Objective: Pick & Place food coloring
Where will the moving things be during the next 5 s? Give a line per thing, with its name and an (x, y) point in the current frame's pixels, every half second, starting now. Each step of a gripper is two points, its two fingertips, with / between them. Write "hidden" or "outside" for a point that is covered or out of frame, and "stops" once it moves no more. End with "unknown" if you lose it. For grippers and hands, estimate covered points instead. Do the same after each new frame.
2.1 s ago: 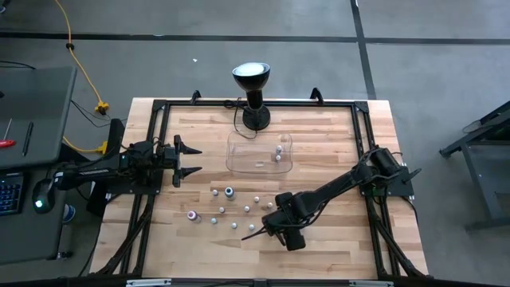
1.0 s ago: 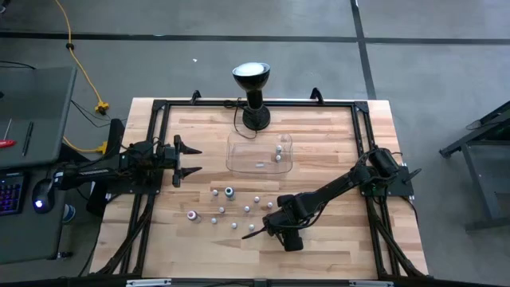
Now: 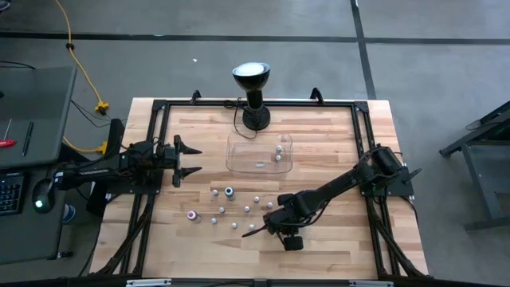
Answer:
robot's right gripper: (284, 229)/(284, 227) (285, 218)/(285, 216) (276, 185)/(276, 182) (271, 165)/(272, 163) (280, 160)/(281, 158) (280, 167)/(282, 166) (279, 166)/(281, 165) (280, 163)/(282, 162) (279, 164)/(282, 161) (278, 163)/(281, 161) (273, 159)/(276, 155)

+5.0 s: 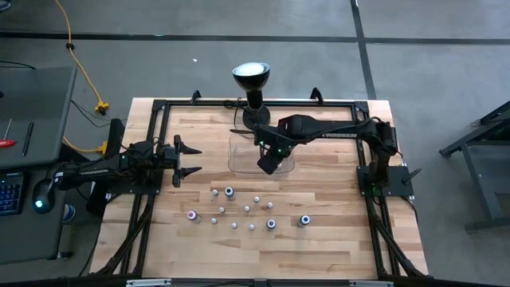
robot's right gripper: (273, 159)/(276, 155) (278, 187)/(281, 183) (283, 196)/(286, 193) (276, 203)/(282, 197) (269, 209)/(277, 201) (268, 208)/(275, 200) (266, 208)/(273, 200) (266, 210)/(273, 202) (267, 209)/(273, 202) stops

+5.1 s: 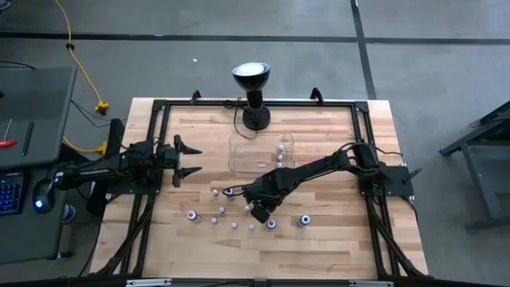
robot's right gripper: (270, 207)/(271, 205) (270, 207)/(272, 205) (271, 205)/(272, 204) (264, 198)/(265, 196) (259, 170)/(260, 168) (266, 149)/(267, 148) (273, 151)/(275, 150) (276, 150)/(277, 149) (275, 150)/(277, 149) stops

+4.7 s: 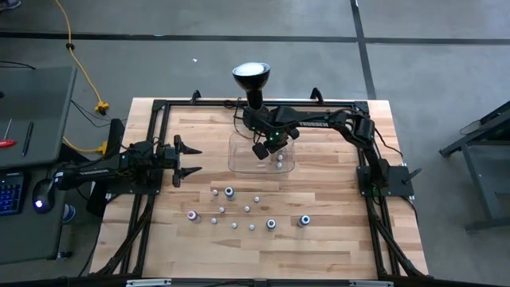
robot's right gripper: (273, 152)/(275, 151) (272, 153)/(276, 150) (272, 149)/(278, 144) (271, 145)/(274, 136) (261, 176)/(262, 166) (259, 208)/(257, 197) stops

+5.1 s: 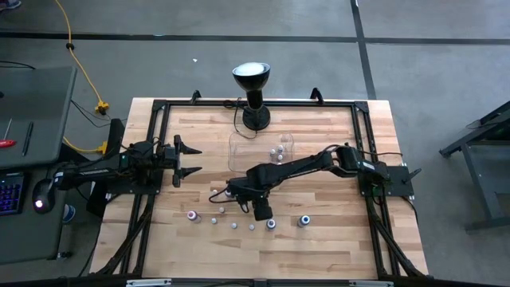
robot's right gripper: (258, 204)/(257, 198) (256, 201)/(256, 199) (255, 200)/(254, 198) (253, 189)/(253, 187) (250, 157)/(251, 155) (274, 146)/(276, 145) (271, 159)/(272, 158) (274, 158)/(276, 157) (274, 156)/(276, 155) (273, 159)/(275, 157) (273, 160)/(275, 159)

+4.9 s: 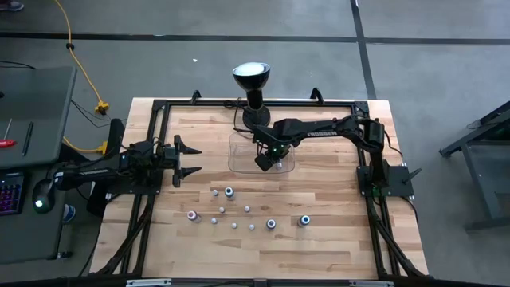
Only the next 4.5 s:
robot's right gripper: (273, 160)/(275, 158) (272, 161)/(275, 158) (271, 157)/(277, 152) (272, 163)/(277, 157) (289, 181)/(291, 173) (311, 193)/(313, 184) (322, 204)/(323, 195) (313, 218)/(312, 210) (313, 224)/(310, 213) (310, 224)/(304, 210)

